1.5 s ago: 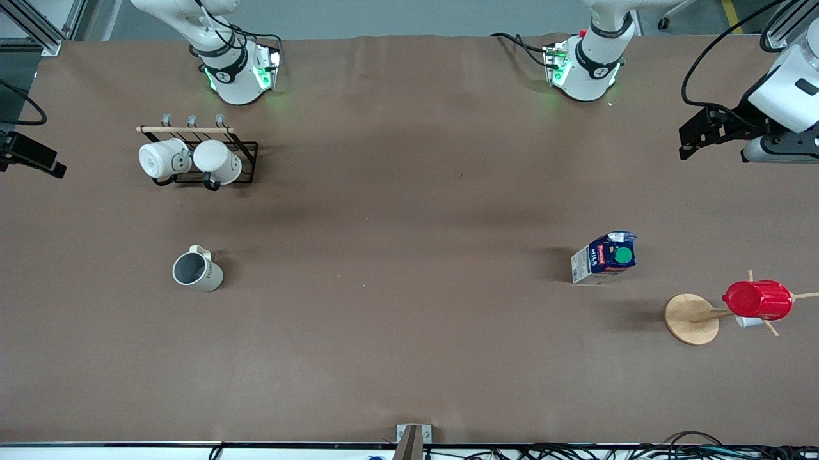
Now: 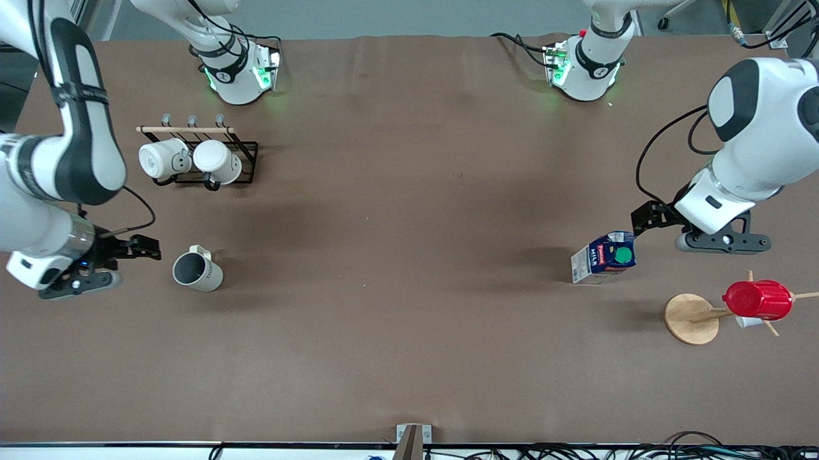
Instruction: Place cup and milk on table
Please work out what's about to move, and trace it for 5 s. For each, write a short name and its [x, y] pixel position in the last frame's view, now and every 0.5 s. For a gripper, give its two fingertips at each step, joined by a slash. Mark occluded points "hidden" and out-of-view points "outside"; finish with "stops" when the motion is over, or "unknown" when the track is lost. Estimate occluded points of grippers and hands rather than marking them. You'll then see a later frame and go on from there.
grey mug: [197, 268] [197, 268] [220, 264] [250, 259] [281, 254] [357, 245] [401, 249] [409, 247] stops
blue milk carton: [604, 258] [604, 258] [604, 258] [604, 258] [604, 258] [603, 260] [605, 262] [598, 267] [557, 263] [519, 260] [488, 260]
robot's left gripper: [637, 233]/[682, 235] [623, 249]/[665, 251] [607, 253]/[646, 255] [602, 250]/[638, 252] [603, 251]/[625, 253] [605, 253]/[623, 255] [610, 254]/[628, 256] [605, 256]/[624, 259] [558, 248]/[577, 250] [514, 249]/[532, 249] [469, 249]/[486, 248]
robot's right gripper: [118, 265]/[158, 256] [159, 273]/[194, 261] [173, 274]/[195, 266] [186, 270]/[188, 269] [237, 258]/[239, 259] [345, 241]/[347, 241] [386, 245]/[388, 245] [395, 241]/[396, 242] [387, 243]/[404, 247] [345, 243]/[383, 254] [176, 237]/[219, 257]

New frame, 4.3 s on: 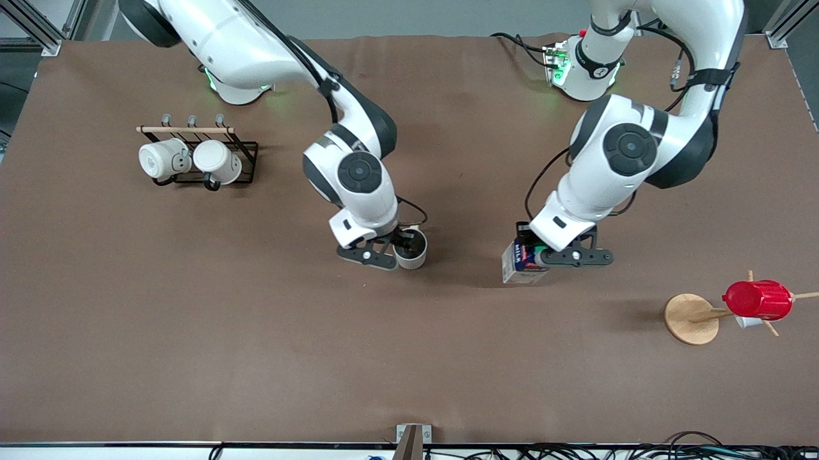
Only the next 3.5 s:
blue milk carton: [529, 259] [497, 260] [466, 260] [445, 256] [449, 247] stops
robot's left gripper: [529, 248]/[546, 249] [480, 250]/[497, 249] [448, 254]/[465, 254] [437, 252]/[453, 251] [440, 245]/[457, 243] [433, 244]/[463, 241] [460, 250]/[502, 243] [606, 237]/[658, 226]
robot's right gripper: [372, 242]/[405, 250] [228, 240]/[267, 261] [81, 216]/[130, 231] [5, 175]/[59, 183] [22, 175]/[72, 181] stops

